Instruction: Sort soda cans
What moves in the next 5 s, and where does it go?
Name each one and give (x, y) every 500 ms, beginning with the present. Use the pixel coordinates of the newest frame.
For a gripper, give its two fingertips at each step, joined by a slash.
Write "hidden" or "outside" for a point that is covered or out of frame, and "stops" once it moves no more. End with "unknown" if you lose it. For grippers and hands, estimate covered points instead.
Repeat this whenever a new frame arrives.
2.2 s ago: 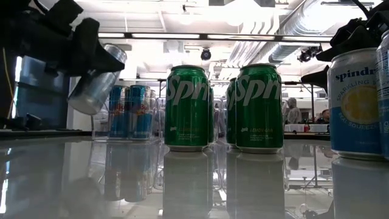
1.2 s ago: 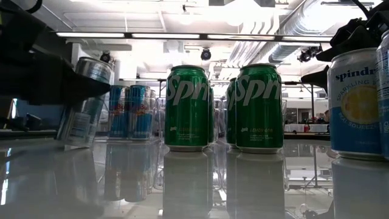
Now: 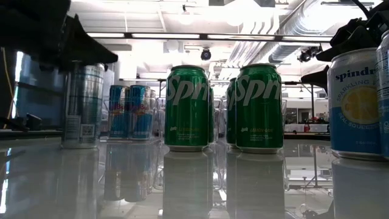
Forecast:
blue and silver Red Bull can: (83, 103) (83, 103) (83, 103) (83, 103) (83, 103) (81, 103) (97, 104) (117, 46) (127, 58) (134, 91) hidden
robot's left gripper: (107, 66)/(115, 58) (111, 34)/(104, 25) (94, 52)/(63, 42) (103, 63)/(66, 57) (100, 82)/(67, 75) (93, 81)/(72, 72) (96, 83)/(97, 77) (110, 36)/(120, 28) (120, 52)/(131, 48) (126, 81)/(137, 78) (120, 92)/(131, 91)

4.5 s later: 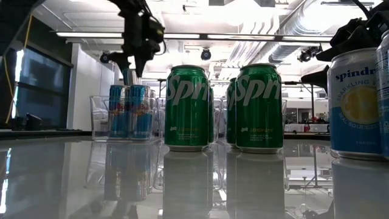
robot's left gripper: (126, 81)/(137, 78) (120, 92)/(131, 91) (116, 95)/(127, 94) (118, 96)/(130, 94) (118, 96)/(130, 94) (118, 96)/(130, 94) (118, 94)/(133, 89) (140, 60)/(150, 51) (179, 22)/(181, 4) (174, 22)/(181, 2) (175, 35)/(181, 19)
robot's right gripper: (314, 60)/(302, 79) (314, 60)/(302, 79) (314, 60)/(302, 79) (314, 60)/(302, 79) (314, 60)/(302, 79) (314, 60)/(302, 79) (314, 60)/(302, 79) (314, 60)/(302, 79) (314, 60)/(302, 79) (314, 58)/(302, 79) (291, 45)/(293, 65)

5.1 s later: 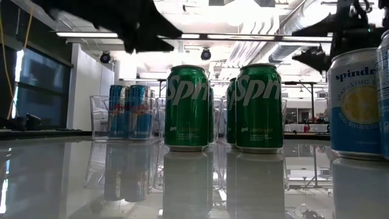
green Sprite can: (259, 108) (259, 108) (259, 108) (259, 108) (259, 108) (256, 108) (249, 107) (254, 108) (256, 108) stops
robot's left gripper: (174, 47)/(180, 34) (181, 47)/(186, 37) (180, 56)/(183, 43) (179, 56)/(185, 40) (176, 60)/(179, 44) stops
robot's right gripper: (289, 35)/(289, 55) (254, 61)/(264, 69) (231, 51)/(236, 61) (249, 46)/(239, 57) (271, 59)/(250, 70) (270, 53)/(245, 65) (265, 79)/(241, 81) (263, 71)/(238, 75) (261, 72)/(236, 76) (266, 90)/(242, 91) (260, 80)/(237, 82)

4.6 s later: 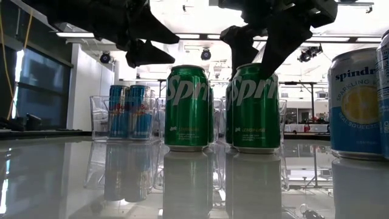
green Sprite can: (257, 108) (257, 108) (257, 108) (258, 108) (259, 108) (260, 108) (255, 103) (225, 77) (205, 78) (200, 108) (199, 117)
robot's left gripper: (174, 60)/(177, 42) (174, 60)/(178, 42) (174, 60)/(178, 43) (174, 60)/(178, 43) (174, 60)/(178, 43) (174, 61)/(177, 43) (172, 59)/(178, 42) (161, 29)/(168, 9) (144, 50)/(152, 39) (150, 43)/(157, 37) (150, 42)/(158, 37)
robot's right gripper: (266, 91)/(242, 92) (260, 75)/(237, 78) (260, 73)/(241, 76) (266, 89)/(245, 92) (268, 91)/(245, 94) (274, 97)/(252, 100) (270, 89)/(250, 94) (217, 4)/(210, 14) (200, 76)/(199, 78) (210, 100)/(202, 101) (208, 109)/(199, 110)

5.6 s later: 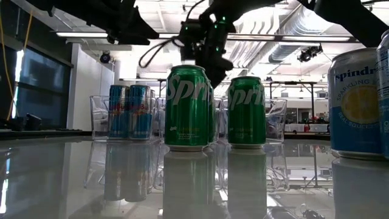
robot's left gripper: (150, 43)/(158, 37) (156, 43)/(159, 34) (162, 42)/(164, 29) (194, 72)/(197, 66) (206, 95)/(208, 89) (207, 101)/(209, 95) (208, 99)/(210, 92) (210, 97)/(210, 87) (205, 67)/(201, 58) (180, 93)/(174, 90) (179, 108)/(178, 108)
robot's right gripper: (206, 96)/(196, 97) (205, 58)/(198, 71) (232, 36)/(227, 49) (247, 43)/(249, 52) (247, 46)/(250, 54) stops

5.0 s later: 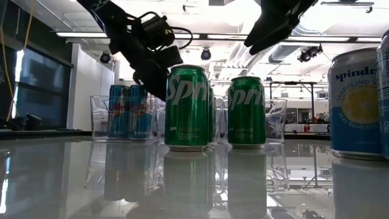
green Sprite can: (247, 113) (247, 113) (247, 113) (247, 113) (247, 96) (196, 59) (184, 88) (183, 106) (181, 111) (178, 108) hidden
robot's left gripper: (179, 108)/(178, 108) (180, 107)/(180, 107) (181, 99)/(181, 97) (179, 64)/(179, 60) (155, 47)/(155, 44) (131, 38)/(133, 34) (120, 52)/(122, 48) stops
robot's right gripper: (246, 47)/(250, 54) (245, 48)/(250, 55) (245, 59)/(234, 68) (245, 86)/(236, 88) (245, 91)/(240, 94) (190, 24)/(195, 29) (174, 80)/(178, 81) (176, 97)/(179, 98) (174, 103)/(177, 104) (172, 91)/(174, 94) (177, 106)/(180, 108)

